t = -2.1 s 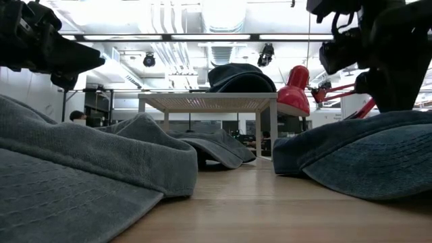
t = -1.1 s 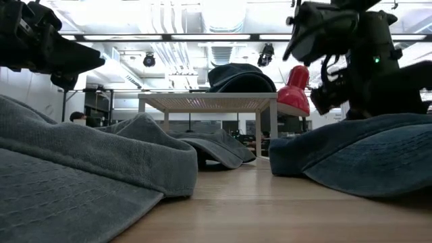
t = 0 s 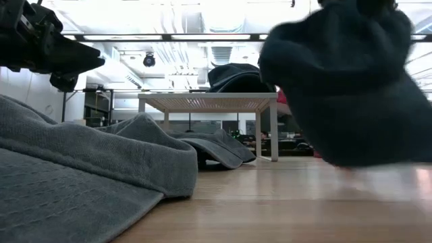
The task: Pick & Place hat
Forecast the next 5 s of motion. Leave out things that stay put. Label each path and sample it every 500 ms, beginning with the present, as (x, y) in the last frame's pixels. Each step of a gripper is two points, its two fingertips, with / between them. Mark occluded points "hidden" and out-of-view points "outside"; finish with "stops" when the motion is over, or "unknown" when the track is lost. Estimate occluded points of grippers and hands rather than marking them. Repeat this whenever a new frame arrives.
blue denim cap: (347, 89) (277, 9) hidden (246, 6) (246, 19) (245, 37) (243, 51) (241, 62) (240, 65) (239, 68) (239, 70)
robot's right gripper: (367, 25)/(367, 25) outside outside outside outside (261, 20)/(261, 20) (259, 45)/(258, 45) (254, 52)/(254, 52) (256, 58)/(255, 62) (260, 60)/(259, 66) (263, 47)/(262, 52)

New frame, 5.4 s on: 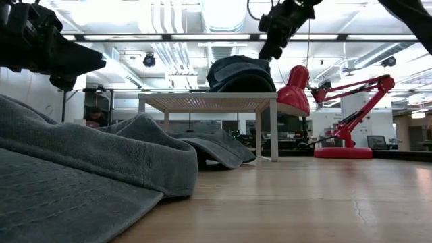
robot's left gripper: (103, 64)/(99, 58) (103, 63)/(99, 57) (103, 64)/(99, 57) (102, 65)/(99, 56) (102, 65)/(100, 55) (102, 65)/(100, 55) (102, 65)/(100, 55) (102, 54)/(100, 44) (105, 56)/(103, 47) (101, 69)/(99, 60) (62, 100)/(64, 93)
robot's right gripper: (259, 55)/(259, 58) (257, 70)/(257, 72) (265, 43)/(265, 45) (278, 3)/(276, 6) outside (310, 6)/(310, 7) (314, 17)/(314, 18) (311, 49)/(311, 50) (311, 54)/(311, 55) (321, 51)/(321, 52) (325, 52)/(325, 53)

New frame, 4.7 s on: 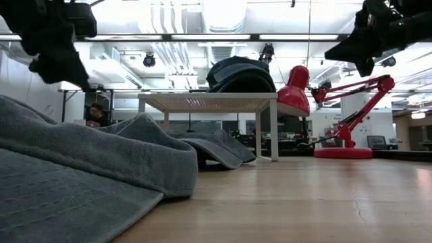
robot's left gripper: (90, 79)/(89, 70) (47, 101)/(50, 95) outside/(6, 92) outside outside outside outside outside outside outside outside
robot's right gripper: (324, 56)/(324, 56) (327, 58)/(327, 59) (328, 58)/(327, 59) (327, 60)/(327, 61) (327, 62)/(327, 63) (326, 67)/(326, 68) stops

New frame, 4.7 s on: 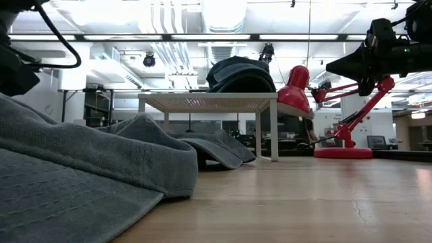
gray cap: hidden hidden hidden hidden hidden (78, 60) (127, 37) (159, 52) (169, 64) (179, 76) (179, 76)
robot's left gripper: outside outside outside outside (60, 115)/(60, 115) (111, 29)/(111, 29) (155, 15)/(155, 15) (183, 54)/(183, 54) (195, 70)/(195, 70) (201, 70)/(201, 70) (202, 70)/(203, 70)

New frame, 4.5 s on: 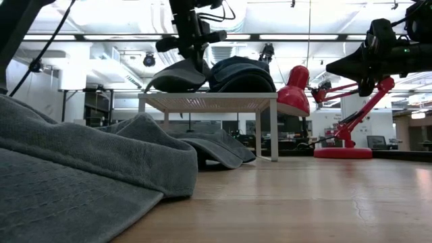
robot's left gripper: (201, 70)/(201, 70) (202, 70)/(203, 70) (201, 70)/(208, 68) (201, 66)/(210, 64) (201, 66)/(210, 64) (198, 71)/(207, 70) (203, 72)/(212, 70) (201, 73)/(210, 71) (199, 74)/(206, 74) (202, 71)/(208, 70) (202, 69)/(211, 68)

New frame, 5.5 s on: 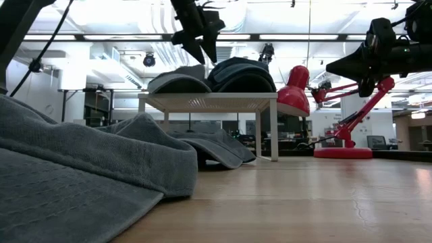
robot's left gripper: (204, 60)/(215, 58) (203, 58)/(213, 56) (159, 59)/(171, 60) (131, 69)/(147, 69) (140, 85)/(156, 83) (150, 88)/(166, 86) (155, 84)/(170, 82) (155, 82)/(170, 80) (157, 80)/(171, 79) (164, 73)/(177, 71) (154, 54)/(169, 47)

